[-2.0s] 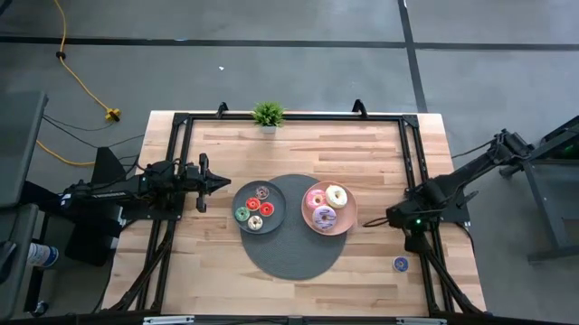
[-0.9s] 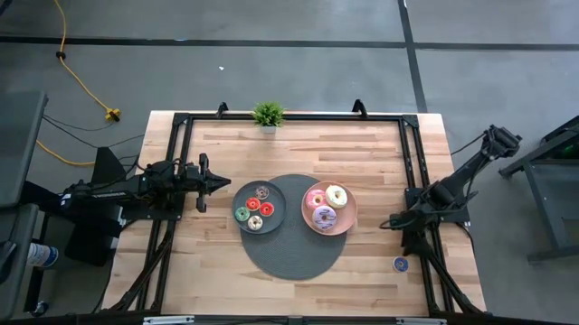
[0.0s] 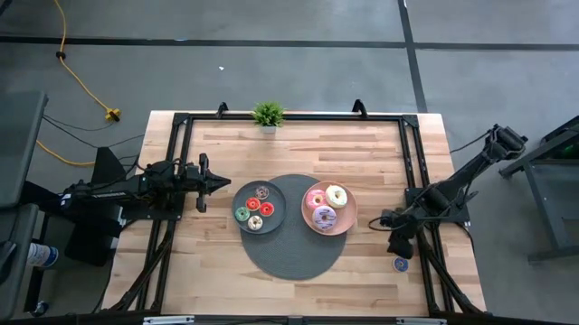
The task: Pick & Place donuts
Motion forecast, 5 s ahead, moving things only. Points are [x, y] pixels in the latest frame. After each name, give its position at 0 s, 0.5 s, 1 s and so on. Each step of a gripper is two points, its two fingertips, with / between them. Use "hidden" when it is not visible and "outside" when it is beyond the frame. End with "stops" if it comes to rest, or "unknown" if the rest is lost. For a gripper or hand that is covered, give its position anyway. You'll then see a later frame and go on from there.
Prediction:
robot's right gripper: [388, 252]/[388, 243] [380, 260]/[380, 247] [359, 272]/[367, 262] [371, 264]/[381, 256] [391, 266]/[401, 259] [393, 269]/[403, 262] [393, 272]/[403, 266] [394, 266]/[404, 260] stops

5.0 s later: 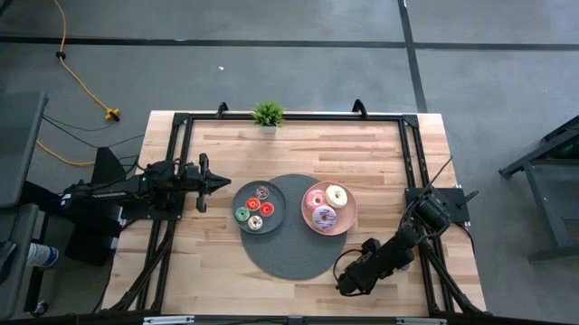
robot's right gripper: [395, 266]/[401, 262] [396, 266]/[402, 262] [396, 266]/[402, 262] [396, 266]/[402, 262] [396, 266]/[402, 262] [397, 266]/[401, 263] [401, 262]/[401, 261] [403, 259]/[403, 259] [379, 247]/[379, 247] [332, 232]/[332, 231] [297, 229]/[297, 228]

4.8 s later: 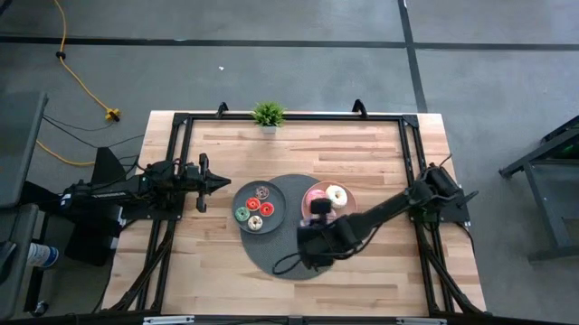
robot's right gripper: [310, 227]/[310, 226] [284, 226]/[284, 225] [276, 217]/[275, 217] [275, 223]/[275, 222] [275, 211]/[275, 211] [276, 202]/[275, 202] [276, 204]/[276, 204] [277, 198]/[274, 194] [276, 195]/[271, 185] [284, 211]/[285, 197] [326, 198]/[327, 194]

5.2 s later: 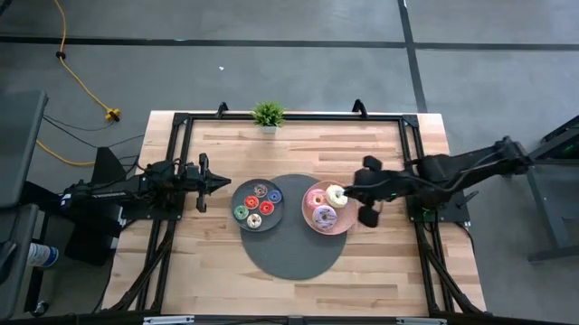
robot's right gripper: [344, 195]/[344, 194] [358, 188]/[358, 187] [354, 178]/[354, 178] [356, 171]/[356, 171] [365, 170]/[365, 170] [369, 184]/[369, 184] [367, 193]/[367, 193] [365, 190]/[365, 190] [364, 188]/[364, 188] stops

